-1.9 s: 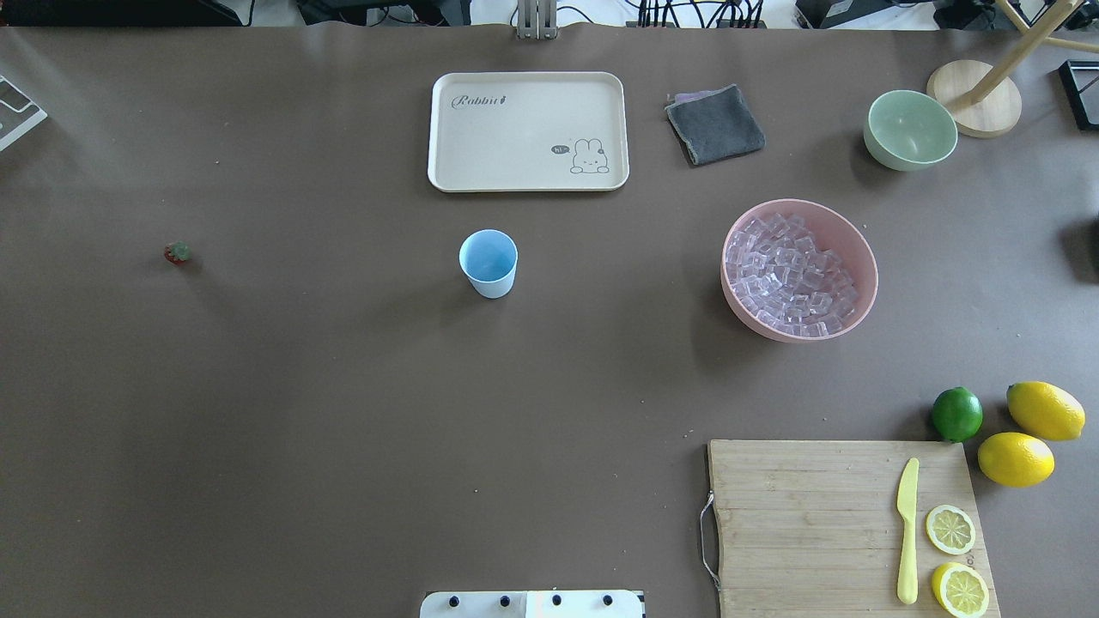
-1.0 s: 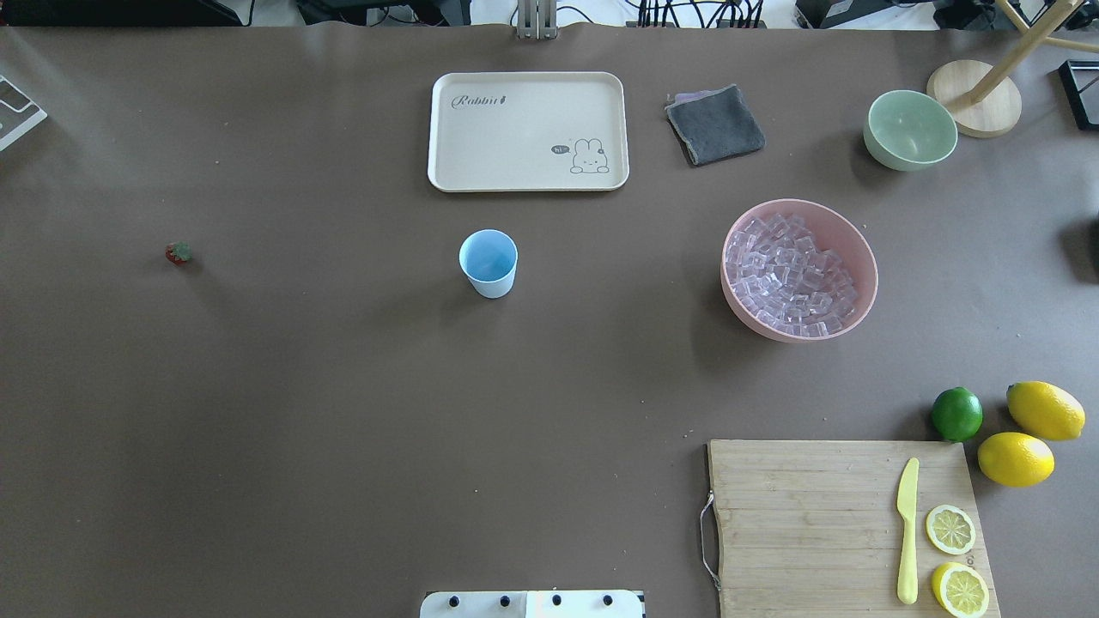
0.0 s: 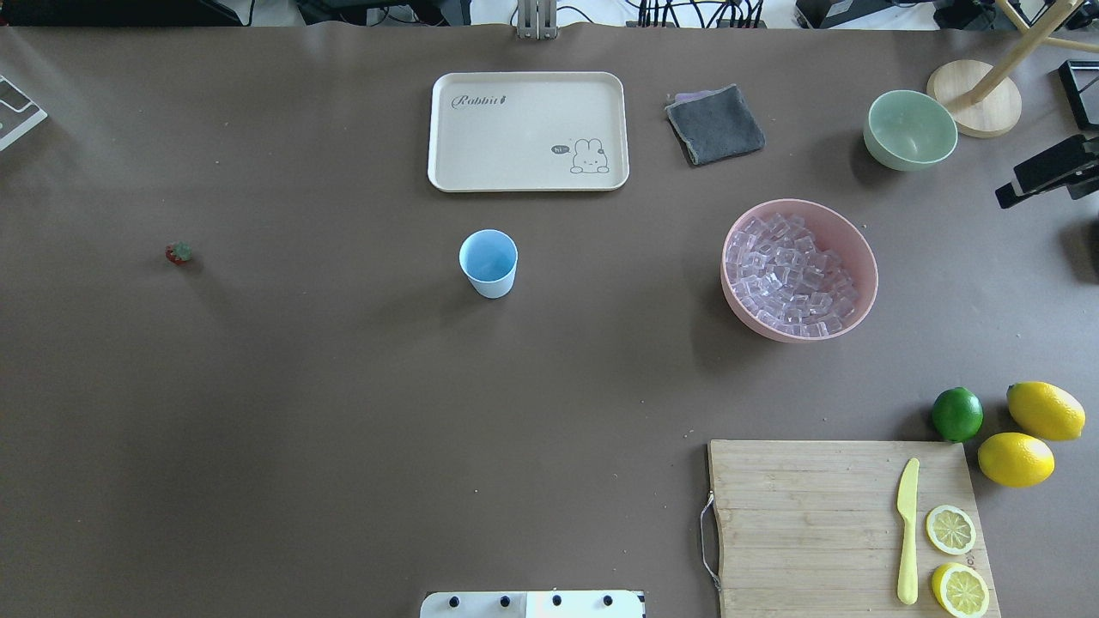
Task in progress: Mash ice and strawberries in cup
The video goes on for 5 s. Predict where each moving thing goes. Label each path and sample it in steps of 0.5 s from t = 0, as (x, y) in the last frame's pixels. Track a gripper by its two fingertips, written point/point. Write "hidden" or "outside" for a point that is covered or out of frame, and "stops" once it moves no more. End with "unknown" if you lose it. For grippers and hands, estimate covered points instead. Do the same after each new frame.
clear ice cube: (807, 328) (807, 328) (807, 328) (807, 328) (807, 328) (807, 328) (807, 328) (805, 329) (805, 330) (794, 304) (709, 250)
robot's right gripper: (994, 203)/(1061, 194) (855, 240)/(923, 230) (800, 279)/(868, 267) (785, 301)/(847, 288) (788, 313)/(837, 302) (793, 322)/(841, 311) (796, 328)/(834, 319) (797, 332)/(830, 324) (805, 330)/(823, 325) (799, 308)/(818, 304) (719, 245)/(739, 242)

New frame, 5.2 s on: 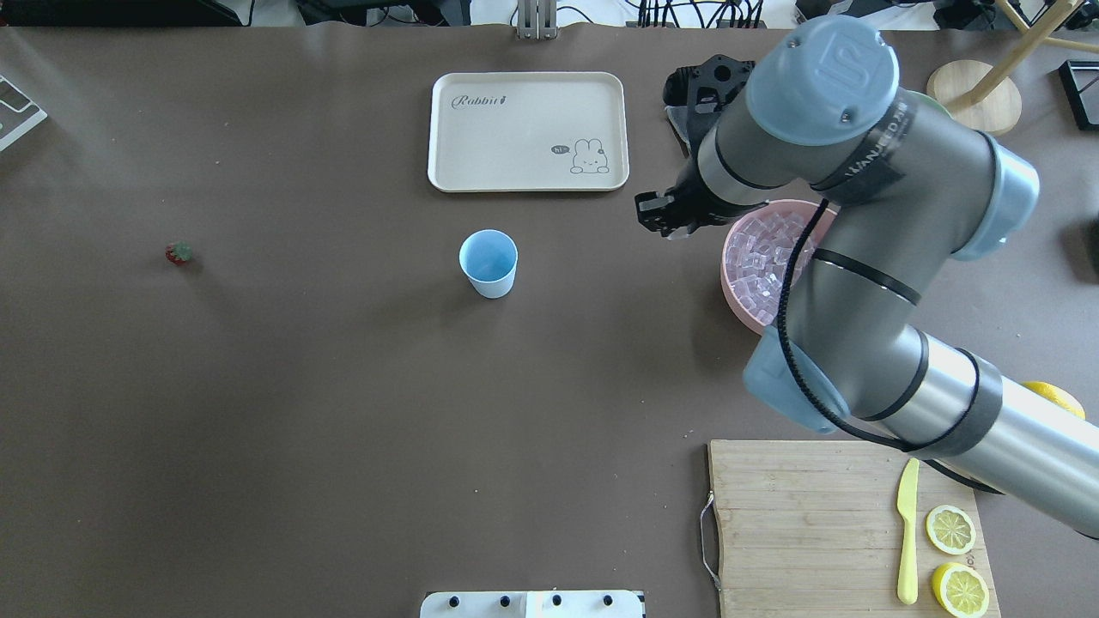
clear ice cube: (677, 232) (525, 233) (505, 246) (497, 260) (491, 271) stops
robot's right gripper: (668, 230)/(688, 227) (519, 219)/(538, 219) (475, 233)/(494, 235) (463, 238)/(508, 242) (540, 238)/(609, 236) (697, 239)/(764, 231) (747, 251)/(811, 243) (774, 256)/(835, 247) (764, 257)/(821, 248) (756, 255)/(811, 246) (764, 256)/(810, 248)

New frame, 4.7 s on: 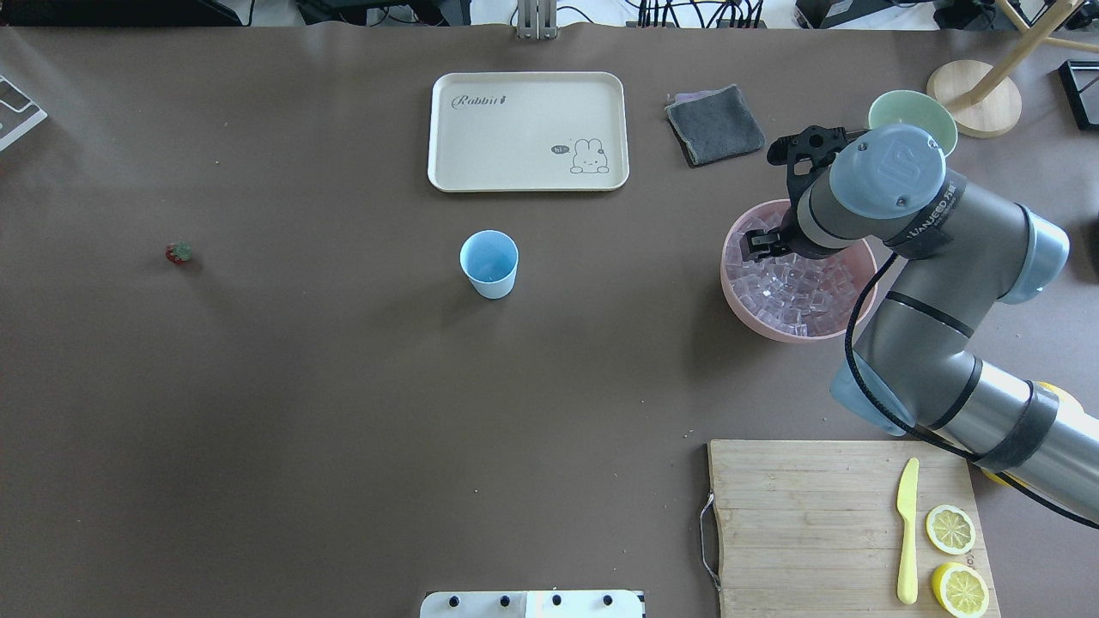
clear ice cube: (761, 259) (767, 260) (768, 257) (740, 231) hidden hidden hidden hidden hidden (496, 266) (496, 266)
robot's right gripper: (758, 255)/(810, 246) (773, 256)/(801, 251) (773, 252)/(792, 249) (746, 225)/(766, 222) (599, 204)/(619, 205) (467, 232)/(488, 235) (463, 244)/(483, 246) (479, 245)/(501, 247) (485, 249)/(551, 249) (631, 251)/(698, 243) (757, 269)/(824, 253)

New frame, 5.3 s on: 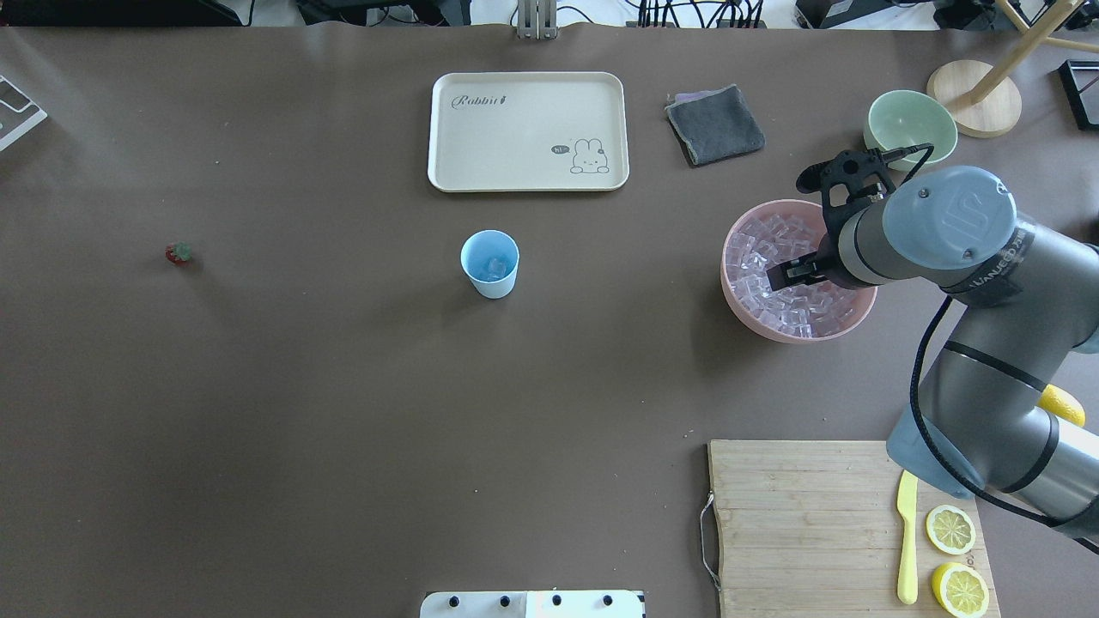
robot's right gripper: (783, 278)/(846, 261) (784, 270)/(833, 259) (771, 250)/(820, 244) (765, 252)/(811, 247) (775, 257)/(801, 254) (782, 252)/(783, 252) (776, 242)/(777, 242) (746, 251)/(786, 252) (758, 271)/(819, 277) (777, 299)/(835, 302) (787, 308)/(817, 309)

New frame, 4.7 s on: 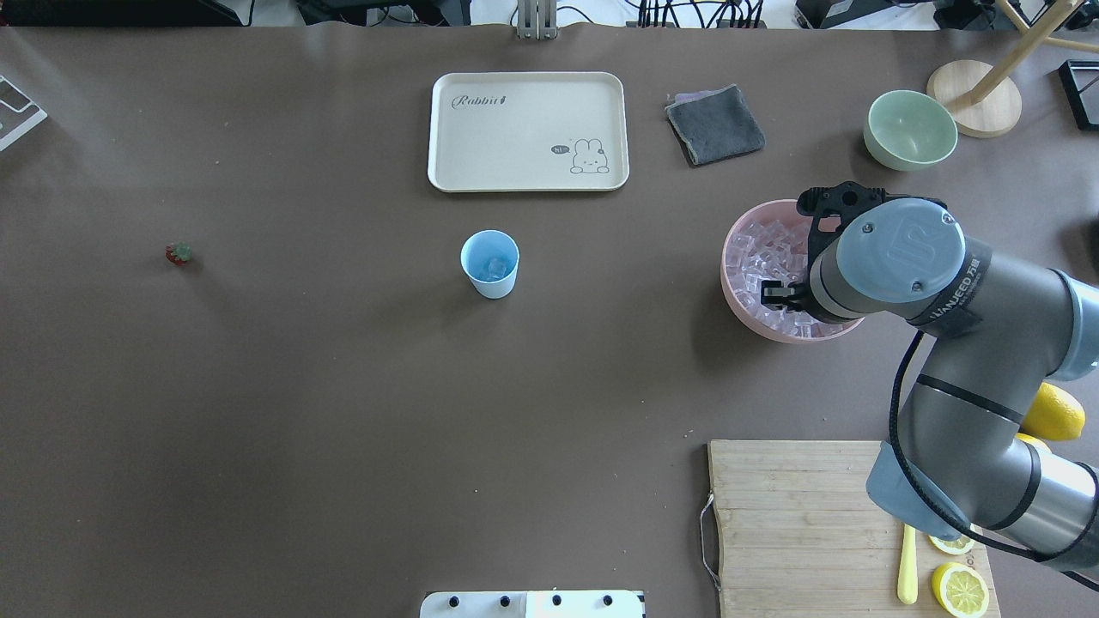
clear ice cube: (795, 312) (793, 313) (793, 308) (707, 269) (545, 245) hidden hidden (486, 271) stops
robot's right gripper: (788, 305)/(822, 306) (788, 307)/(818, 308) (791, 303)/(815, 303) (718, 250)/(742, 251) (539, 229)/(561, 233) (478, 249)/(500, 254) (467, 240)/(512, 249) (489, 214)/(556, 224) (679, 146)/(747, 144) (1004, 104)/(1069, 97) outside

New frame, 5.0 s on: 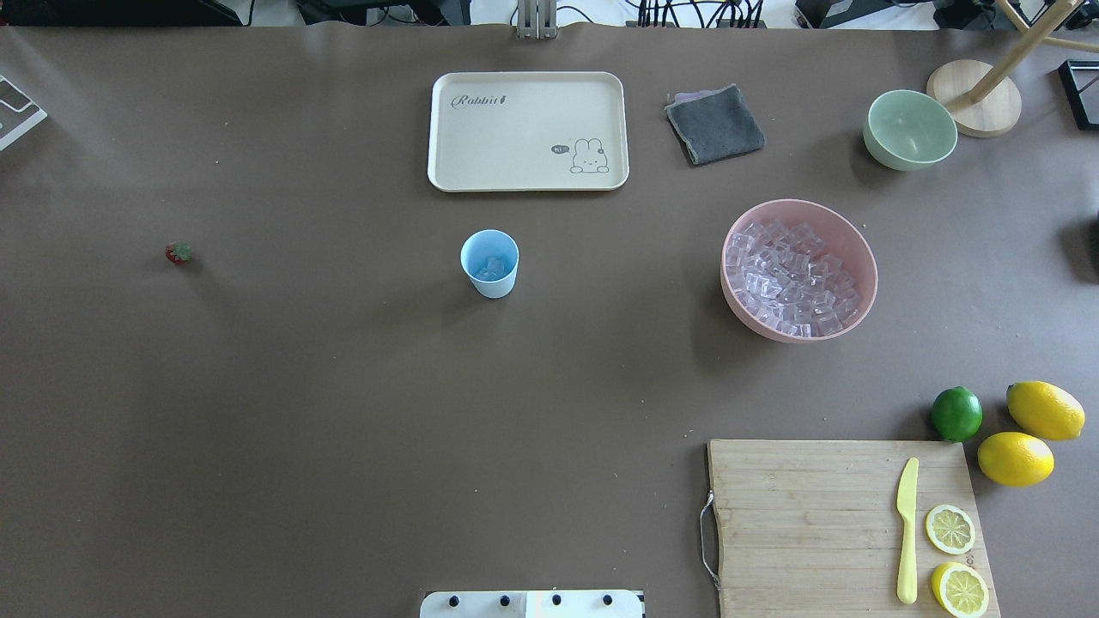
red strawberry: (179, 254) (179, 254) (179, 254) (179, 254) (179, 254) (179, 254) (179, 254) (179, 253) (185, 247) (247, 214) (370, 208)
robot's left gripper: outside outside outside outside/(50, 252) (60, 266)/(118, 284) (120, 231)/(176, 251) (141, 234)/(195, 253) (153, 243)/(195, 258) (173, 243)/(191, 250) (229, 199)/(250, 203) (370, 204)/(392, 204)

